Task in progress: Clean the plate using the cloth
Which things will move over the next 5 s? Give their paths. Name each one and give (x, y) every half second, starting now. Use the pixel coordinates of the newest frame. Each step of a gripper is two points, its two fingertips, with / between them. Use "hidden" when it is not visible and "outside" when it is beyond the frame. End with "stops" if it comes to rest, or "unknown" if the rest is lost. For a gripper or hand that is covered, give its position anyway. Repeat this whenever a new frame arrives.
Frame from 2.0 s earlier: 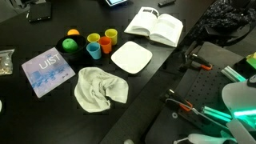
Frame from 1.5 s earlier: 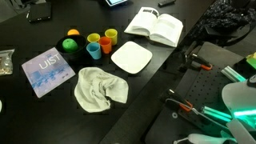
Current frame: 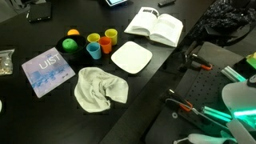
gripper: outside outside outside (103, 10)/(79, 18) (111, 37)/(94, 47) (115, 56)/(102, 68) (116, 70)/(105, 83) (111, 76)/(101, 90) (107, 81)/(98, 95) (109, 83)/(102, 97) (105, 86)/(101, 94)

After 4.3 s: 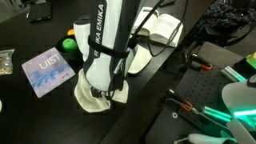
white cloth: (99, 89) (99, 89) (97, 87) (94, 81) (99, 72) (109, 63) (118, 60) (125, 62) (124, 65) (118, 67) (114, 66)
gripper: (108, 82)/(101, 96) (107, 85)/(102, 96) (103, 88)/(101, 91) (100, 79)/(98, 82) (102, 57)/(101, 60) (115, 50)/(114, 52) (130, 50)/(129, 52) (139, 59)/(138, 61) (135, 66)/(134, 68) (121, 66)/(120, 68) (125, 60)/(124, 62)

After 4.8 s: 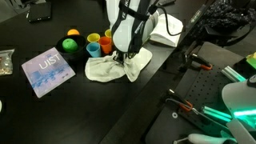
white cloth: (114, 68) (115, 63) (116, 59) (122, 55) (128, 51) (132, 48) (128, 51) (129, 52) (132, 52) (129, 55) (130, 54)
white square plate: (132, 57) (133, 55) (134, 54) (136, 52) (137, 51) (138, 50) stops
gripper: (124, 62)/(123, 64) (126, 58)/(124, 60) (129, 53)/(127, 55) (130, 51)/(128, 52) (138, 45)/(136, 47) (143, 42)/(141, 43) (137, 47)/(135, 49) (139, 48)/(137, 49) (143, 47)/(141, 49) (140, 53)/(138, 55) (143, 52)/(141, 54)

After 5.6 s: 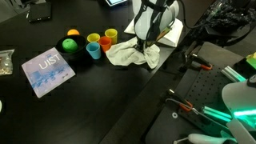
white cloth: (132, 54) (133, 53) (134, 53) (128, 50) (121, 51) (105, 62) (108, 72) (114, 80) (112, 82) stops
gripper: (144, 52)/(142, 53) (139, 56)/(137, 58) (147, 50)/(145, 52) (139, 41)/(137, 42) (122, 40)/(120, 41) (103, 47)/(100, 49) (110, 61)/(108, 63) (118, 72)/(116, 75) (117, 76)/(115, 79) (114, 73)/(110, 79) (114, 71)/(109, 80)

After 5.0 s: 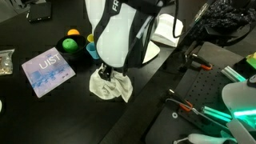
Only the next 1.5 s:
gripper: (114, 71)/(109, 80) (115, 68)/(108, 81) (113, 54)/(103, 68) (122, 35)/(114, 48)

